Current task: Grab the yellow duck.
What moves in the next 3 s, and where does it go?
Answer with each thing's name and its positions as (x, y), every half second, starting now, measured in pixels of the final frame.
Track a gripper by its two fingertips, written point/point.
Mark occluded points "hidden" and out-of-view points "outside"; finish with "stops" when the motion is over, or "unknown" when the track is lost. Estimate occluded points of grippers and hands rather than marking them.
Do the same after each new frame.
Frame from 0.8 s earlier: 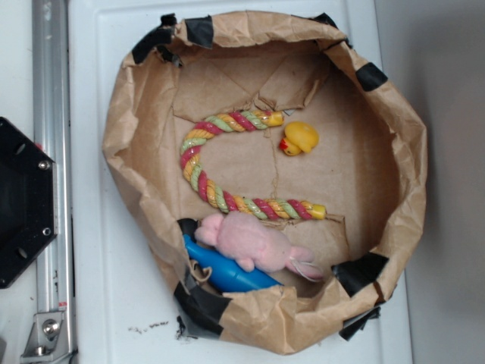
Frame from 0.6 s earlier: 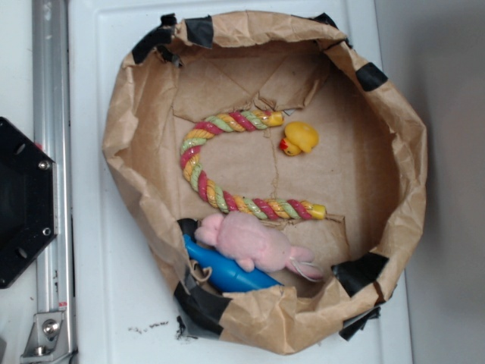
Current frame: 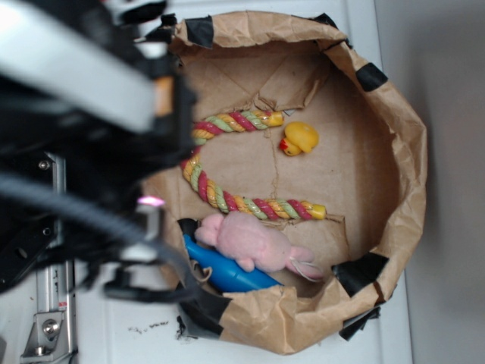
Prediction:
yellow rubber duck: (299, 139) hidden hidden hidden (284, 124) (268, 135) (258, 141)
multicolored twisted rope: (235, 167) (235, 167) (234, 167) (234, 168) (233, 167) (229, 172) (226, 174)
black robot gripper: (158, 190)/(161, 80) (278, 174)/(287, 96) (283, 165)/(288, 100) (289, 156)/(290, 105) (292, 141)/(290, 108) (277, 151)/(276, 119) (268, 158)/(267, 125)

